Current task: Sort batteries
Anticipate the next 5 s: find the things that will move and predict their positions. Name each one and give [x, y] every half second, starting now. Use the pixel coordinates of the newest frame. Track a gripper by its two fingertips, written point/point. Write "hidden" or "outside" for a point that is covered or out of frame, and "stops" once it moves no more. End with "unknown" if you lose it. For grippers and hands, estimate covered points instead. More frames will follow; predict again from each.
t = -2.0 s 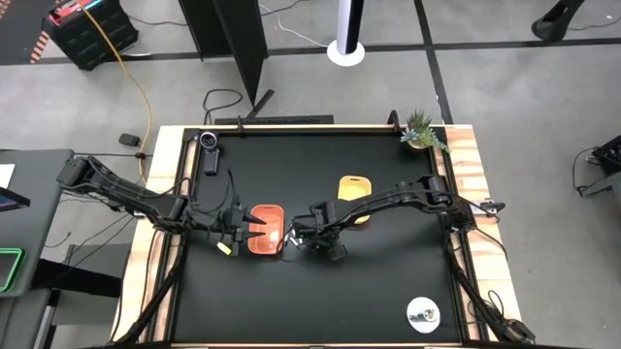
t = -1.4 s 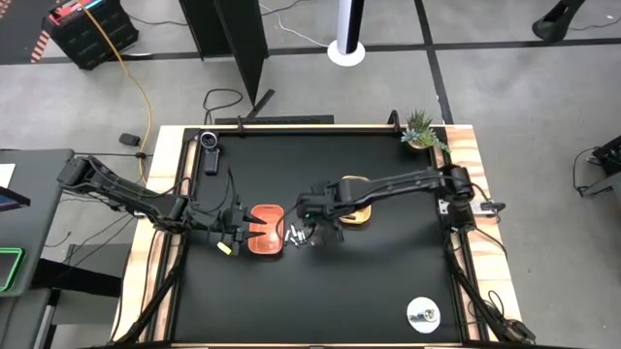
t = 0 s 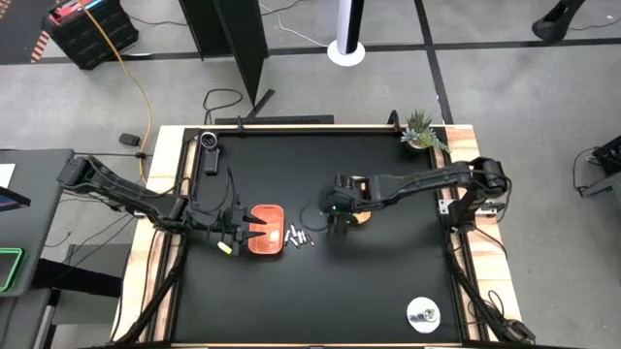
right gripper: [345, 211]/[345, 222] [327, 232]/[326, 243] [316, 241]/[314, 252] [312, 240]/[310, 251] [312, 238]/[311, 249] stops

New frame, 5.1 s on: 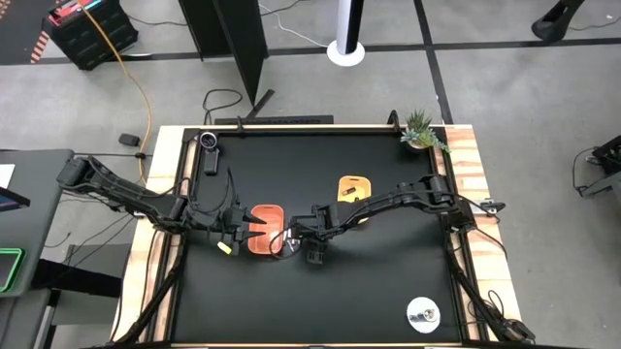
right gripper: [310, 237]/[310, 245] [310, 237]/[310, 244] [310, 237]/[310, 243] [310, 235]/[310, 241] [320, 224]/[319, 230] [340, 210]/[339, 216] [351, 205]/[348, 213] [333, 225]/[330, 234] [311, 238]/[310, 248] [304, 237]/[302, 248] [302, 235]/[299, 245]

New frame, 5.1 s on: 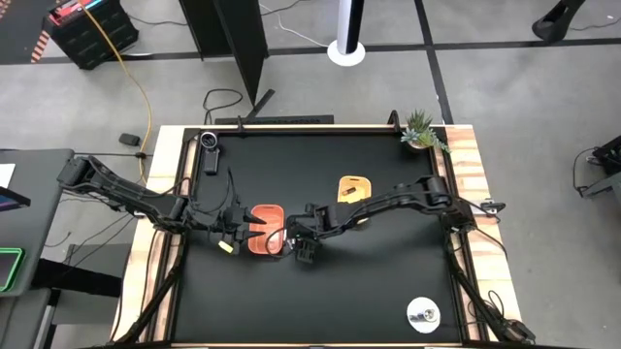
right gripper: [302, 235]/[299, 244] [302, 235]/[299, 244] [300, 235]/[300, 244] [300, 235]/[300, 243] [300, 235]/[300, 241] [300, 235]/[300, 241] [300, 235]/[300, 241] [297, 235]/[298, 241] [286, 234]/[287, 241] [285, 234]/[286, 242] [290, 234]/[290, 243]

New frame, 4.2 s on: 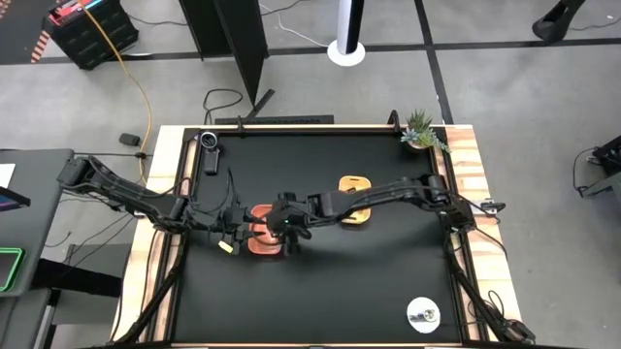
right gripper: [281, 234]/[283, 241] [287, 234]/[288, 243] [292, 234]/[292, 244] [295, 235]/[295, 244] [295, 235]/[295, 243] [295, 236]/[295, 242] [294, 236]/[294, 241] [292, 236]/[292, 241] [280, 236]/[280, 241] [285, 238]/[285, 245] [290, 239]/[290, 249]

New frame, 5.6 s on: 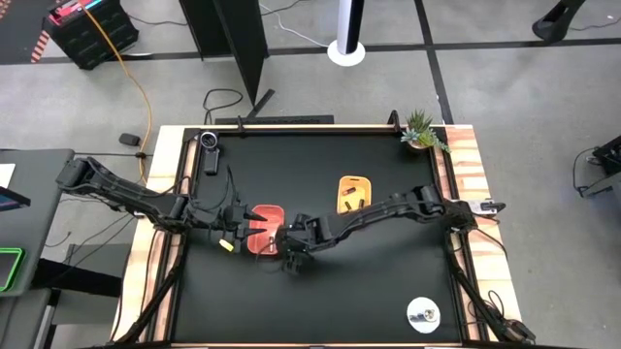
right gripper: [290, 241]/[288, 251] [293, 242]/[289, 250] [294, 243]/[289, 251] [295, 244]/[289, 252] [295, 243]/[289, 251] [294, 244]/[289, 251] [294, 245]/[289, 252] [294, 246]/[289, 253] [291, 262]/[286, 269] [287, 273]/[283, 281] [286, 273]/[283, 281]

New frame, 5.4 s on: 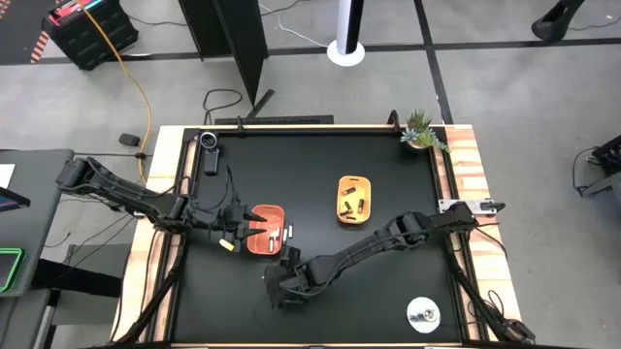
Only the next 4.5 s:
right gripper: [285, 272]/[282, 281] [285, 272]/[282, 280] [285, 270]/[282, 279] [285, 271]/[282, 279] [285, 271]/[282, 279] [285, 271]/[282, 278] [285, 270]/[282, 277] [283, 269]/[281, 276] [282, 267]/[280, 274] [280, 261]/[278, 268]

